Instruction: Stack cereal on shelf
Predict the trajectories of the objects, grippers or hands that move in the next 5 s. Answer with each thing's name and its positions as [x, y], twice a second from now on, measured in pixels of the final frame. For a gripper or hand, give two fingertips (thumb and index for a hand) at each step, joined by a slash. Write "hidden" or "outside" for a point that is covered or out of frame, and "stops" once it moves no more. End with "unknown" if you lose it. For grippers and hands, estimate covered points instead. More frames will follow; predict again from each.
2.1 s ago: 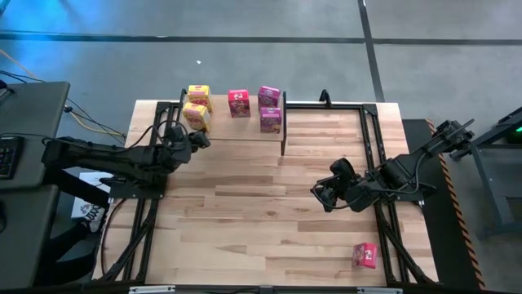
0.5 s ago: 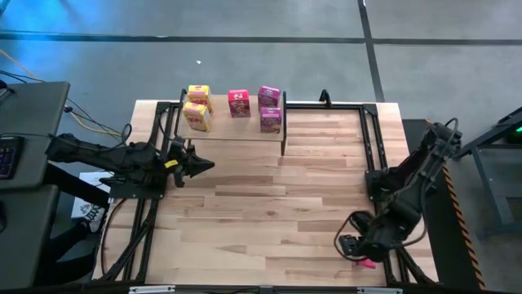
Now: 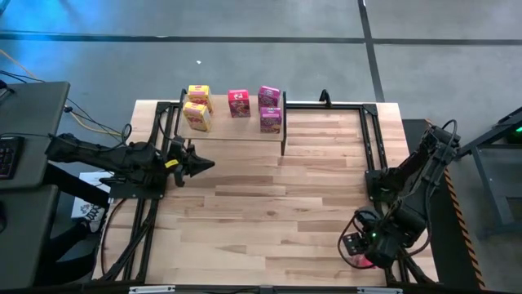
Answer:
pink cereal box: [365, 256] [365, 256] [365, 256] [363, 256] [361, 255] [356, 253] [352, 251] [350, 251] [338, 247] [306, 229] [278, 221]
robot's left gripper: [215, 164]/[215, 164] [215, 162]/[215, 162] [215, 159]/[215, 159] [215, 158]/[215, 158] [215, 158]/[215, 158] [214, 158]/[214, 158] [214, 158]/[214, 158] [214, 157]/[214, 157] [217, 165]/[217, 165] [234, 190]/[234, 190] [246, 206]/[246, 206]
robot's right gripper: [355, 247]/[367, 244] [356, 250]/[368, 245] [363, 251]/[376, 247] [363, 252]/[377, 249] [365, 252]/[379, 249] [354, 246]/[367, 243] [360, 252]/[371, 245] [368, 258]/[369, 256] [359, 256]/[359, 256] [319, 232]/[319, 232] [287, 225]/[287, 225]

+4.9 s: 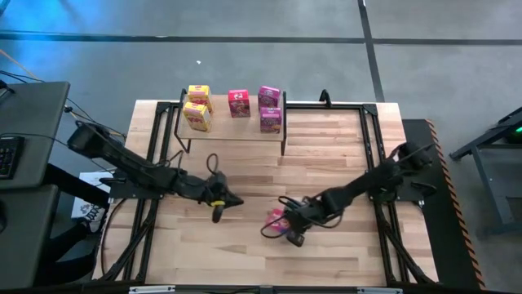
robot's left gripper: [243, 202]/[243, 202] [255, 207]/[255, 207] [260, 212]/[260, 212] [265, 213]/[265, 213] [268, 217]/[268, 217] [274, 225]/[274, 225] [278, 220]/[278, 220] [281, 211]/[281, 211] [278, 198]/[278, 198] [249, 160]/[249, 160] [245, 160]/[245, 160]
robot's right gripper: [292, 226]/[292, 226] [295, 232]/[295, 232] [299, 236]/[299, 236] [296, 231]/[296, 231] [296, 230]/[296, 230] [296, 227]/[296, 227] [285, 219]/[285, 219] [286, 221]/[286, 221] [302, 216]/[302, 216] [290, 212]/[292, 210] [276, 209]/[285, 205]

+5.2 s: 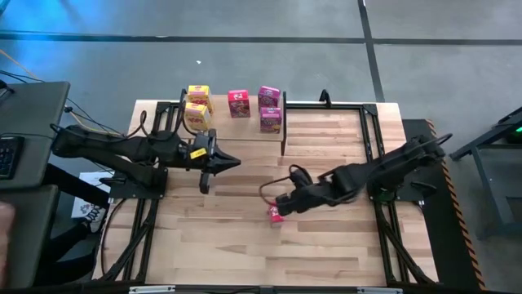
pink cereal box: [276, 214] hidden hidden hidden hidden hidden [239, 146] [247, 122] [248, 126] stops
human hand: [1, 211]/[5, 203] [5, 205]/[12, 198] [10, 199]/[19, 193] [13, 197]/[23, 191] stops
robot's left gripper: [241, 162]/[241, 162] [239, 161]/[239, 161] [239, 163]/[239, 163] [239, 163]/[239, 163] [239, 162]/[239, 162] [220, 136]/[220, 136] [210, 115]/[210, 115] [210, 109]/[210, 109] [218, 113]/[218, 113] stops
robot's right gripper: [278, 205]/[291, 201] [265, 204]/[282, 201] [268, 207]/[284, 205] [268, 210]/[284, 208] [272, 211]/[283, 209] [266, 201]/[273, 198] [239, 147]/[244, 142] [248, 121]/[253, 115] [248, 124]/[253, 119] [249, 129]/[254, 123] [247, 130]/[252, 124]

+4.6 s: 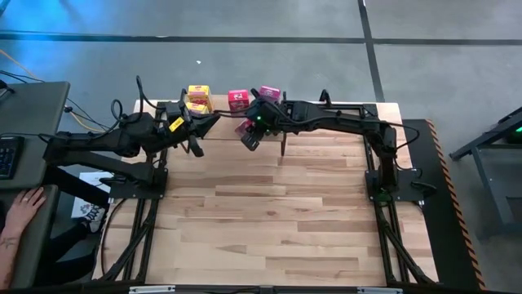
pink cereal box: [247, 128] [244, 127] [242, 125] stops
robot's right gripper: [248, 130]/[253, 124] [247, 130]/[251, 124] [240, 126]/[250, 116] [238, 127]/[248, 116] [238, 122]/[247, 111] [236, 139]/[241, 128] [241, 147]/[241, 146] [238, 138]/[238, 138] [246, 134]/[246, 134] [247, 132]/[247, 132] [254, 142]/[254, 142]

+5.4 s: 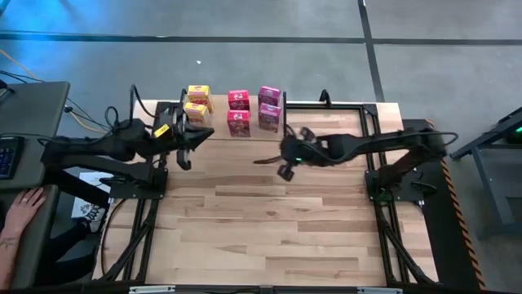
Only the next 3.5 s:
human hand: [16, 198]/[27, 190] [15, 199]/[26, 191] outside [1, 207]/[3, 204] stops
robot's left gripper: [214, 129]/[214, 129] [208, 139]/[208, 139] [198, 150]/[198, 150] [201, 163]/[201, 163] [205, 163]/[205, 163] stops
robot's right gripper: [278, 151]/[278, 151] [297, 146]/[297, 146] [300, 155]/[300, 155] [299, 163]/[299, 163] [314, 165]/[314, 165] [333, 170]/[333, 170] [333, 176]/[333, 176] [328, 180]/[328, 180]

